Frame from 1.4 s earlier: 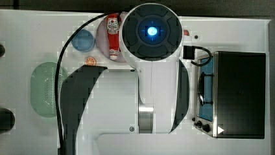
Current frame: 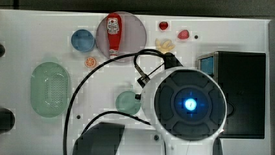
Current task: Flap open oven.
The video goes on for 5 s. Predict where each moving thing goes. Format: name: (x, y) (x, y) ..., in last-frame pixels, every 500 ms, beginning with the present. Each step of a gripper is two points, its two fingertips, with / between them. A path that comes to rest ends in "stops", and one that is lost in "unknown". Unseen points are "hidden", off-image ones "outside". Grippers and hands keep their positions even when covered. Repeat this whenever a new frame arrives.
blue oven door with black handle: (206, 89) (206, 89) (206, 89) (206, 89) (206, 89) (206, 89) hidden hidden (191, 88) (185, 87) (182, 87)
gripper: (159, 102)/(152, 94) (173, 102)/(166, 96) (203, 97)/(195, 93) (220, 95)/(212, 93) (220, 99)/(212, 97) (215, 93)/(208, 92) (213, 93)/(206, 92) (202, 89)/(196, 89) (184, 86)/(178, 86) (171, 89)/(165, 90) (167, 90)/(162, 90)

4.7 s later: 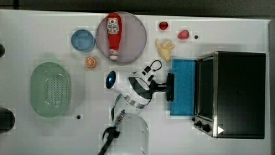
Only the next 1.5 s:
gripper: (168, 90)/(163, 91) (167, 89)/(162, 89) (166, 86)/(161, 85) (152, 69)/(146, 65)

